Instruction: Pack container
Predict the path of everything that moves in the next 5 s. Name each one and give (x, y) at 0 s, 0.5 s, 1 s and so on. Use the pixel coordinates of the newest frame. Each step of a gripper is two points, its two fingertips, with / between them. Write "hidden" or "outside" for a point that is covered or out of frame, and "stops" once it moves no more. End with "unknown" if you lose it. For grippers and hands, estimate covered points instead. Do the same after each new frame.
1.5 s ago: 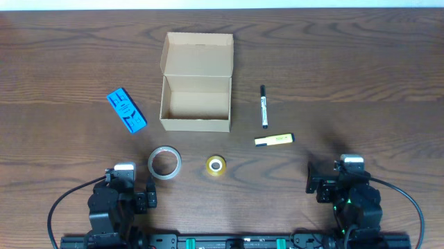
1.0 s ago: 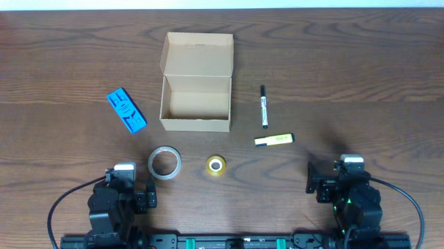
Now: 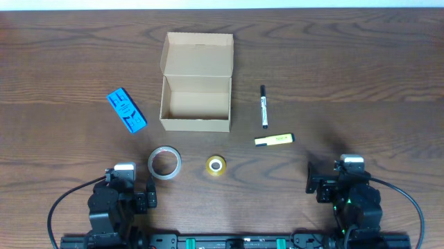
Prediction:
black and white marker: (264, 107) (264, 107) (264, 107) (264, 107) (264, 107) (264, 107) (264, 107) (265, 106) (266, 91) hidden hidden
robot's right gripper: (310, 163)/(346, 163) (308, 161)/(343, 160) (302, 134)/(338, 131) (269, 94)/(303, 90) (257, 99)/(288, 97) (255, 100)/(282, 102) (257, 106)/(278, 109) (265, 107)/(266, 108) (264, 85)/(265, 85) (224, 66)/(225, 66) (198, 93)/(199, 92)

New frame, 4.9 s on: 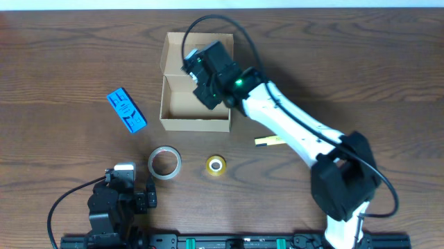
yellow highlighter: (275, 140) (275, 140) (275, 140) (275, 140) (275, 140) (275, 140) (275, 143) (275, 146) (275, 150) (274, 152) (267, 129)
robot's right gripper: (200, 88)/(201, 88) (198, 100)/(200, 97) (193, 97)/(201, 86) (212, 100)/(237, 73) (256, 140)/(279, 114) (259, 154)/(281, 129) (262, 155)/(283, 133) (264, 155)/(281, 138) (269, 157)/(282, 148) (274, 157)/(278, 154) (268, 139)/(271, 137)

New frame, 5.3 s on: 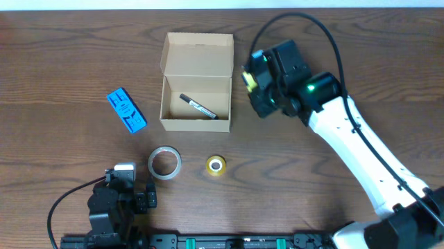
black and white marker: (198, 107) (198, 107) (196, 109) (193, 114) (190, 118) stops
yellow highlighter: (259, 93) (216, 94) (201, 97) (202, 101) (202, 104) stops
robot's right gripper: (252, 96)/(256, 93) (204, 92)/(207, 88) (203, 102)/(205, 99) (197, 101)/(203, 89) (197, 98)/(214, 76) (230, 140)/(255, 125) (221, 166)/(248, 163) (219, 166)/(243, 168) (218, 166)/(242, 169) (229, 166)/(230, 166) (239, 169)/(240, 169)

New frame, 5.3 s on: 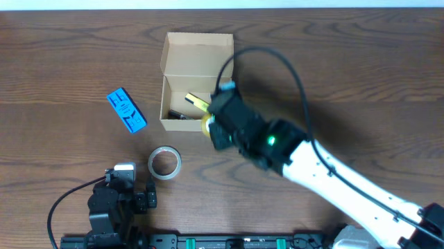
small yellow tape roll: (212, 125) (201, 88) hidden (205, 112) stops
robot's left gripper: (115, 177)/(150, 178) (115, 177)/(150, 178) (115, 177)/(150, 178) (115, 177)/(150, 178) (115, 177)/(150, 178) (115, 177)/(150, 178) (115, 177)/(150, 177) (117, 177)/(151, 170) (105, 128)/(140, 116) (107, 120)/(134, 100) (98, 104)/(121, 80)
robot's right gripper: (218, 118)/(219, 117) (201, 92)/(202, 91) (207, 98)/(207, 97) (199, 105)/(211, 85) (207, 100)/(230, 71) (253, 150)/(284, 125) (283, 183)/(316, 163) (284, 185)/(317, 165) (288, 196)/(320, 178) stops

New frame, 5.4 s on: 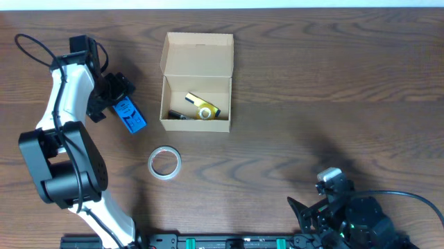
blue whiteboard eraser: (126, 110) (126, 110) (126, 110) (125, 110) (150, 99) (183, 84) (190, 79) (196, 86) (198, 94) (198, 96) (193, 104)
robot's left gripper: (105, 115)/(130, 95) (109, 117)/(133, 99) (113, 119)/(132, 106) (118, 118)/(131, 109) (118, 82)/(133, 76) (179, 72)/(192, 80) (188, 68)/(199, 80) (195, 81)/(205, 92) (197, 87)/(207, 97) (196, 88)/(206, 99) (191, 84)/(211, 104)

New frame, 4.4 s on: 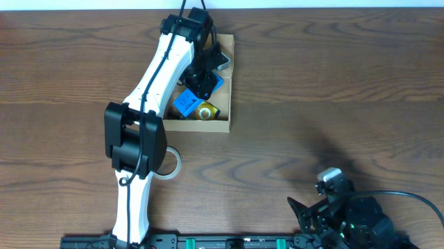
blue whiteboard eraser: (198, 95) (194, 102) (191, 106) stops
large clear tape roll: (164, 163) (164, 163) (164, 163) (164, 163) (164, 163) (164, 163) (164, 163) (164, 162) (162, 162) (160, 162) (163, 121)
robot's left gripper: (197, 88)/(207, 98) (191, 85)/(210, 105) (161, 76)/(190, 91) (123, 110)/(160, 115) (129, 165)/(162, 153) (139, 183)/(162, 158) (144, 189)/(163, 167) (153, 177)/(158, 170) (154, 176)/(154, 175) (149, 179)/(150, 179) (147, 122)/(148, 122)

